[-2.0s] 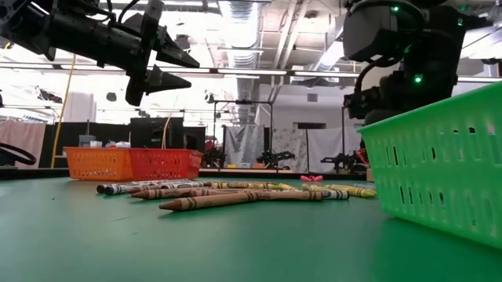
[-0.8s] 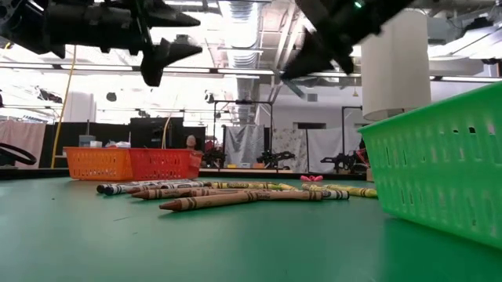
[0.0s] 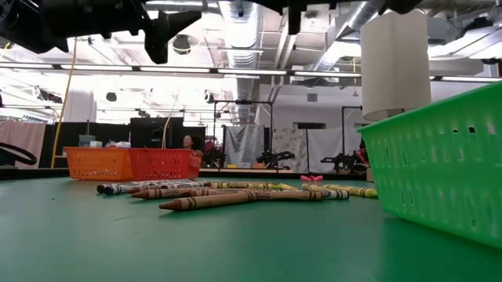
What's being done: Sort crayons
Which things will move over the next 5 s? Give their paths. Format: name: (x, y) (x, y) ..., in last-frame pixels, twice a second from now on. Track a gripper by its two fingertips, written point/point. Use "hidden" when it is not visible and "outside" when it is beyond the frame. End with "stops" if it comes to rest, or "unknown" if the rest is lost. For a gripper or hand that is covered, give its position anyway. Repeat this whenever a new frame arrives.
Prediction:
gray crayon: (237, 0) (216, 1) (190, 8) (191, 14) (193, 20) (189, 50) (169, 110) (166, 127) hidden hidden hidden
robot's left gripper: (201, 14)/outside (202, 17)/outside (202, 21)/outside (201, 17)/(199, 7) (200, 16)/(200, 14) (197, 59)/(198, 58) (172, 118)/(173, 118) (164, 130)/(172, 125) (188, 104)/(196, 91) (191, 99)/(197, 86) (190, 100)/(196, 86)
robot's right gripper: outside outside outside outside outside (197, 31)/(200, 38) (202, 58)/(206, 64) (213, 85)/(217, 89) (255, 134)/(260, 136) (333, 168)/(338, 168) (345, 171)/(351, 170)

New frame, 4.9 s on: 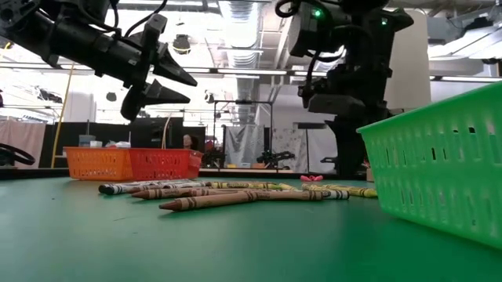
gray crayon: (359, 186) (359, 186) (358, 186) (351, 177) (310, 132) (244, 42) (221, 6) hidden (204, 2) (204, 5) (204, 10)
robot's left gripper: (190, 99)/(197, 85) (189, 102)/(196, 88) (188, 103)/(195, 89) (188, 103)/(195, 89) (193, 93)/(198, 79) (200, 25)/(194, 6) (199, 14)/outside (198, 6)/outside (203, 8)/outside (210, 15)/outside (227, 18)/(224, 3)
robot's right gripper: (345, 171)/(350, 170) (346, 183)/(351, 182) (348, 193)/(352, 192) (346, 184)/(346, 184) (302, 124)/(302, 124) (240, 29)/(240, 29) outside outside outside stops

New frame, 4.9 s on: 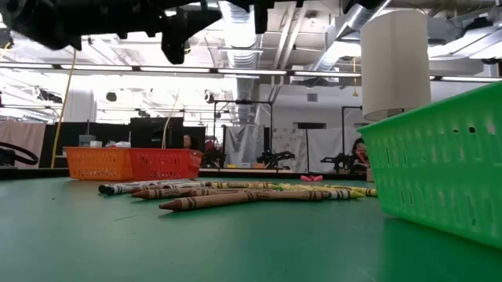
gray crayon: (204, 8) (205, 17) (206, 27) (196, 63) (179, 116) hidden hidden hidden hidden hidden hidden
robot's left gripper: (224, 17)/outside (227, 11)/(226, 10) (227, 28)/(227, 27) (219, 66)/(219, 66) (184, 128)/(185, 127) (178, 136)/(184, 134) (205, 116)/(214, 104) (215, 68)/(218, 50) (212, 49)/(213, 29) (211, 52)/(213, 32) (210, 54)/(212, 35)
robot's right gripper: outside outside outside (211, 29)/(213, 34) (223, 63)/(226, 66) (241, 94)/(244, 97) (246, 112)/(247, 113) (234, 172)/(234, 170) (232, 169)/(231, 168) (232, 168)/(231, 167) (235, 187)/(233, 185)

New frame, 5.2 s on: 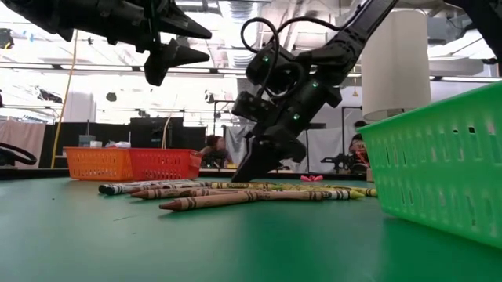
brown crayon: (222, 184) (233, 178) (273, 134) (373, 92) hidden hidden hidden hidden hidden hidden hidden
robot's left gripper: (210, 56)/(212, 37) (210, 57)/(212, 38) (209, 56)/(211, 36) (209, 56)/(211, 37) (207, 61)/(212, 45) (206, 63)/(212, 48) (206, 64)/(212, 50) (205, 65)/(211, 51) (205, 65)/(211, 51) (205, 65)/(211, 51) (205, 70)/(210, 55)
robot's right gripper: (236, 192)/(236, 190) (238, 183)/(238, 183) (269, 127)/(269, 127) (410, 72)/(410, 72) outside outside outside outside outside outside outside/(500, 60)

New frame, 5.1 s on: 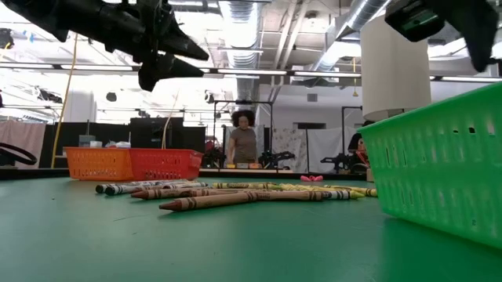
dark crayon: hidden hidden hidden hidden hidden hidden hidden (258, 168) (257, 96) hidden hidden
robot's left gripper: (203, 75)/(208, 61) (203, 73)/(204, 55) (201, 62)/(200, 43) (201, 64)/(199, 45) (199, 70)/(198, 52) (199, 70)/(198, 52) (199, 70)/(198, 52) (199, 72)/(200, 56) (208, 43)/(210, 28) outside outside
robot's right gripper: outside/(483, 57) (397, 65)/(384, 74) (278, 58)/(273, 61) (257, 129)/(252, 129) (257, 174)/(252, 172) (261, 178)/(256, 175) (262, 190)/(256, 187) (259, 189)/(258, 189) (251, 102)/(251, 102) outside outside

